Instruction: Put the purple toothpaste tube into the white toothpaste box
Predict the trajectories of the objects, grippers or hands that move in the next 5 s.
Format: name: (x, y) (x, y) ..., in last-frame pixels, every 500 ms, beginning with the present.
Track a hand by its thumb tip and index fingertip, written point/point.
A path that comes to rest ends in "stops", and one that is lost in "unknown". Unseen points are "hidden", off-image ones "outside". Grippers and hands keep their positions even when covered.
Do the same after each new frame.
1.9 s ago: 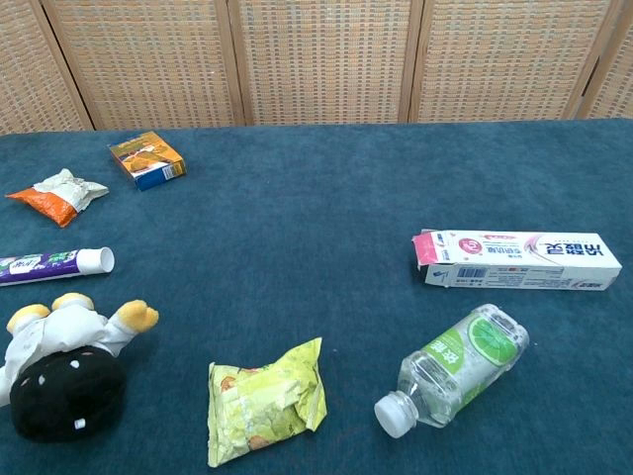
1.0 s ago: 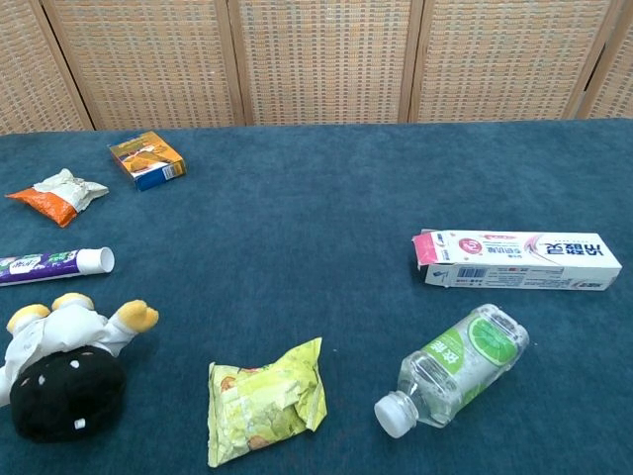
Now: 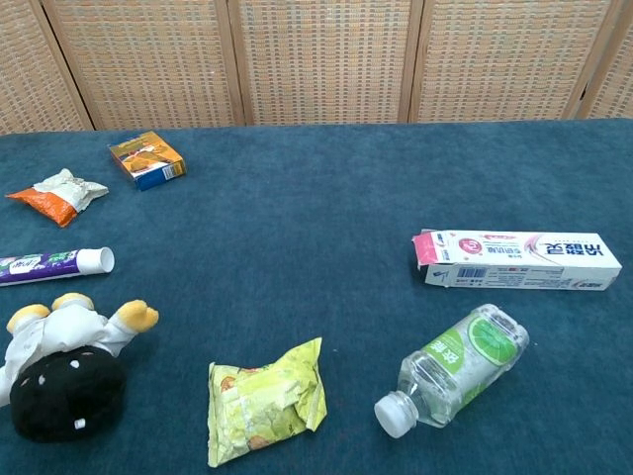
purple toothpaste tube: (44, 267) (44, 267) (44, 267) (44, 267) (46, 267) (46, 222) (25, 166) (25, 154) (27, 158) (28, 163) (30, 164)
left robot hand: outside outside outside (8, 280)/(31, 242) (31, 283)/(25, 252) (40, 239)/(22, 210) (20, 187)/(4, 152) (21, 177)/(0, 140) (23, 180)/(1, 143) (24, 184)/(2, 148) (26, 185)/(3, 149)
right robot hand: outside outside outside outside outside outside outside (558, 282)/(502, 176) (491, 287)/(448, 198) (503, 283)/(476, 222) (507, 287)/(497, 237)

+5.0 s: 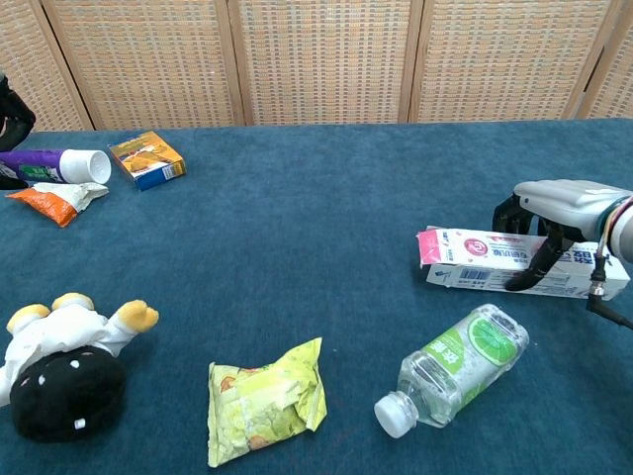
purple toothpaste tube: (30, 164) (46, 160) (59, 171) (78, 172) (93, 178) (104, 186) (130, 176) (140, 180) (149, 174) (158, 183) (174, 193)
white toothpaste box: (524, 263) (497, 243) (436, 224) (408, 227) (383, 223) (354, 207) (338, 202) (333, 203) (330, 208) (322, 212) (314, 215)
left robot hand: (26, 185)/(3, 149) (44, 183)/(17, 145) (46, 189)/(27, 148) (61, 190)/(42, 149) (75, 195)/(57, 155) (88, 202)/(72, 164) (114, 195)/(98, 155) (124, 200)/(109, 160) (135, 194)/(117, 152) (142, 202)/(127, 163) (159, 214)/(144, 174)
right robot hand: (507, 287)/(497, 237) (482, 270)/(472, 216) (430, 254)/(416, 196) (401, 258)/(389, 199) (373, 254)/(366, 195) (343, 237)/(342, 177) (327, 232)/(327, 172) (321, 233)/(321, 173) (317, 243)/(317, 180) (310, 247)/(310, 185) (303, 249)/(304, 187)

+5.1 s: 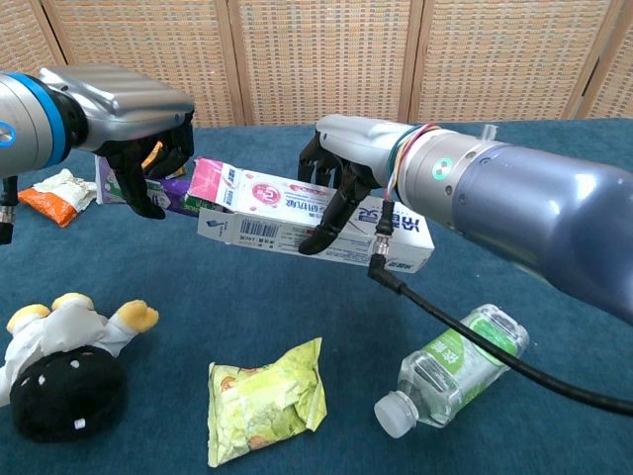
purple toothpaste tube: (178, 195) (193, 183) (196, 151) (204, 129) (207, 123) (235, 140) hidden hidden hidden hidden hidden
white toothpaste box: (313, 216) (297, 212) (287, 198) (285, 186) (287, 180) (291, 176) (311, 166) (378, 148) (456, 145) (531, 174) (582, 209)
left robot hand: (162, 216)/(147, 176) (175, 202)/(161, 163) (176, 166)/(172, 127) (181, 142)/(206, 91) (182, 138)/(187, 97) (179, 142)/(263, 42) (181, 139)/(268, 26) (136, 138)/(207, 13) (104, 151)/(170, 24) (83, 187)/(149, 60) (74, 198)/(139, 70)
right robot hand: (302, 249)/(303, 187) (285, 245)/(292, 184) (274, 234)/(286, 171) (271, 220)/(288, 158) (272, 212)/(292, 151) (276, 203)/(299, 142) (293, 193)/(320, 129) (364, 177)/(387, 111) (443, 176)/(448, 109) (515, 203)/(504, 140) (571, 236)/(552, 180)

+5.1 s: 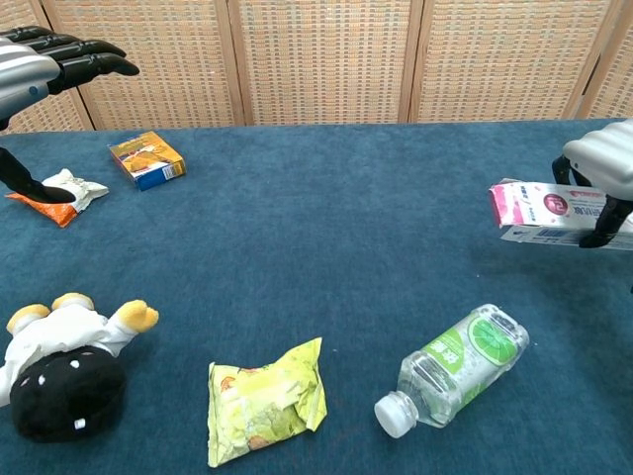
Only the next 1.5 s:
white toothpaste box: (590, 217) (601, 247) (587, 264) (585, 263)
left robot hand: (73, 199)/(137, 71) (74, 206)/(137, 80) (69, 205)/(131, 78) (27, 229)/(88, 94)
right robot hand: (582, 243)/(562, 188) (591, 274)/(570, 217) (580, 289)/(536, 205) (571, 241)/(533, 131)

